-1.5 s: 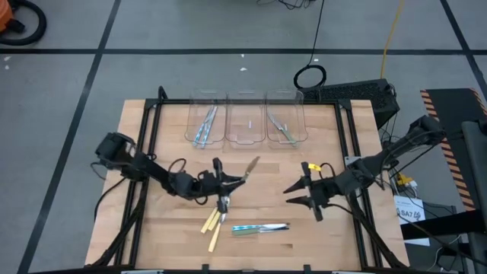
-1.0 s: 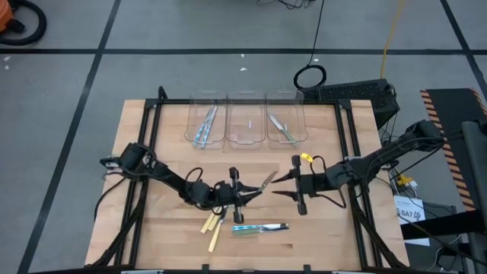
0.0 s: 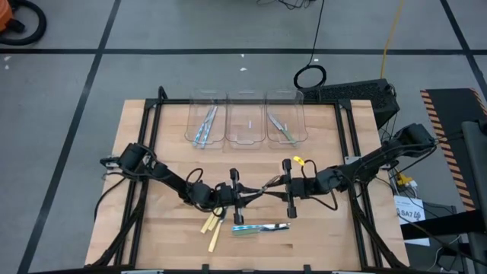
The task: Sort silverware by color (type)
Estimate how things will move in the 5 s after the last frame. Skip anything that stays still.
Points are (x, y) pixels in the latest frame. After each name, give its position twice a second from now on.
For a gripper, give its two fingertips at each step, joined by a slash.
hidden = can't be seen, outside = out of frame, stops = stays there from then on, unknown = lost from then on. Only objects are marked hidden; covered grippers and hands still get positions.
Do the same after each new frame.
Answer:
green-handled knife: (266, 187) (265, 186) (264, 184) (263, 183) (271, 173) (280, 163) (289, 154) (293, 118) (291, 110) (290, 114) (291, 117)
robot's left gripper: (262, 192)/(262, 194) (263, 188)/(263, 193) (263, 188)/(263, 190) (263, 187)/(264, 189) (263, 187)/(264, 189) (263, 185)/(265, 192) (261, 186)/(263, 193) (261, 182)/(264, 188) stops
robot's right gripper: (262, 191)/(262, 188) (261, 189)/(261, 187) (261, 188)/(261, 185) (261, 188)/(261, 183) (260, 184)/(260, 183) (262, 183)/(262, 181) (286, 153)/(286, 152) (294, 120)/(294, 119) (288, 117)/(288, 117) stops

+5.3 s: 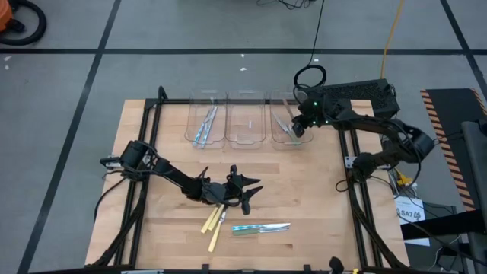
robot's left gripper: (261, 181)/(263, 187) (261, 180)/(263, 187) (259, 183)/(261, 189) (255, 193)/(257, 200) (231, 195)/(235, 201) (218, 212)/(222, 217) (209, 224)/(214, 228) (216, 218)/(221, 222) (229, 209)/(233, 214) (246, 216)/(249, 223) (245, 221)/(248, 227)
robot's right gripper: (291, 119)/(292, 118) (293, 119)/(297, 115) (299, 160)/(299, 152) (299, 189)/(295, 180) (297, 190)/(293, 182) (295, 198)/(293, 190) (296, 210)/(292, 202) (295, 209)/(292, 200) (296, 210)/(292, 201) (297, 218)/(293, 210) (294, 220)/(290, 212)

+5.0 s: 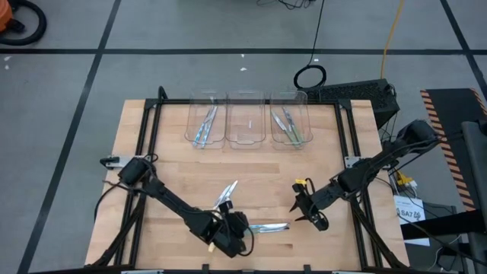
blue-handled knife: (260, 226) (259, 220) (258, 214) (259, 210) (261, 210) (263, 209) (260, 209) (259, 209) (261, 209) (262, 209) (270, 208)
robot's left gripper: (245, 221)/(248, 227) (244, 215)/(246, 222) (249, 208)/(252, 214) (253, 211)/(256, 217) (244, 210)/(246, 216) (242, 208)/(243, 214) (242, 209)/(242, 211) (242, 209)/(242, 212) (247, 210)/(248, 213) (247, 209)/(248, 212) (252, 209)/(252, 212)
robot's right gripper: (294, 220)/(290, 212) (293, 225)/(287, 217) (288, 220)/(283, 212) (287, 215)/(284, 208) (288, 214)/(285, 208) (288, 213)/(286, 208) (288, 213)/(286, 208) (288, 213)/(285, 208) (282, 210)/(280, 203) (279, 209)/(277, 203) (297, 204)/(295, 197)

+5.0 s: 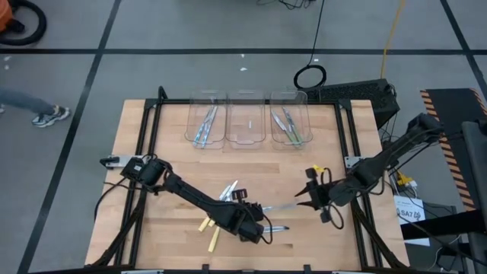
blue-handled knife: (270, 208) (273, 193) (261, 182) (256, 157) (251, 132) (242, 111) (229, 111) (209, 113) stops
robot's left gripper: (252, 209)/(252, 212) (252, 195)/(252, 197) (241, 184)/(242, 186) (234, 163)/(234, 166) (225, 140)/(226, 142) (220, 122)/(222, 125) (210, 125)/(211, 127) (193, 129)/(195, 130) (196, 130)/(198, 131) (201, 127)/(203, 128) (199, 127)/(201, 128)
robot's right gripper: (297, 204)/(295, 197) (305, 198)/(304, 191) (306, 198)/(305, 191) (306, 199)/(304, 193) (306, 199)/(303, 193) (305, 200)/(303, 193) (305, 200)/(303, 193) (304, 197)/(302, 191) stops

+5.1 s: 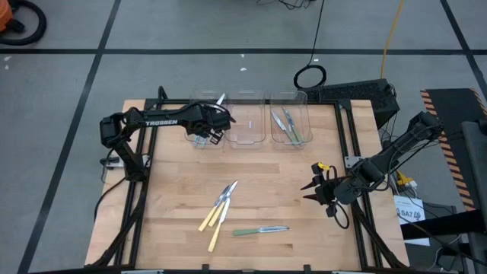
blue-handled knife: (211, 113) (210, 118) (209, 125) stops
robot's left gripper: (199, 127)/(201, 128) (200, 127)/(202, 129) (198, 126)/(202, 128) (204, 127)/(207, 130) (218, 151)/(221, 155) (226, 186)/(229, 190) (241, 216)/(243, 222) (247, 227)/(249, 232) (249, 230)/(250, 235) (253, 222)/(254, 228) (253, 214)/(254, 219)
robot's right gripper: (303, 197)/(301, 190) (303, 197)/(301, 190) (303, 196)/(301, 190) (303, 196)/(301, 190) (303, 197)/(301, 190) (299, 207)/(297, 201) (295, 232)/(292, 226) (292, 247)/(288, 240) (288, 247)/(286, 241) (283, 237)/(280, 231) (278, 222)/(276, 216)

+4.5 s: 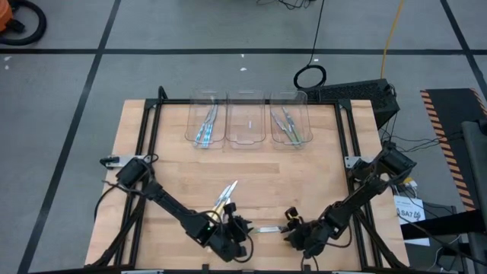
green-handled knife: (260, 230) (260, 230) (259, 229) (259, 229) (259, 229) (259, 229) (258, 229) (257, 230) (255, 229) (254, 223) (255, 218)
robot's left gripper: (253, 222)/(254, 228) (253, 214)/(254, 219) (252, 212)/(254, 217) (255, 219)/(257, 225) (253, 222)/(256, 235) (251, 214)/(255, 226) (252, 215)/(255, 227) (256, 222)/(258, 235) stops
robot's right gripper: (283, 237)/(280, 231) (278, 222)/(276, 216) (284, 231)/(281, 222) (286, 247)/(283, 234) (280, 238)/(279, 225) (276, 218)/(275, 206) (277, 216)/(275, 205) (273, 219)/(271, 208) (270, 216)/(269, 211) (270, 211)/(270, 211) (278, 204)/(278, 204)

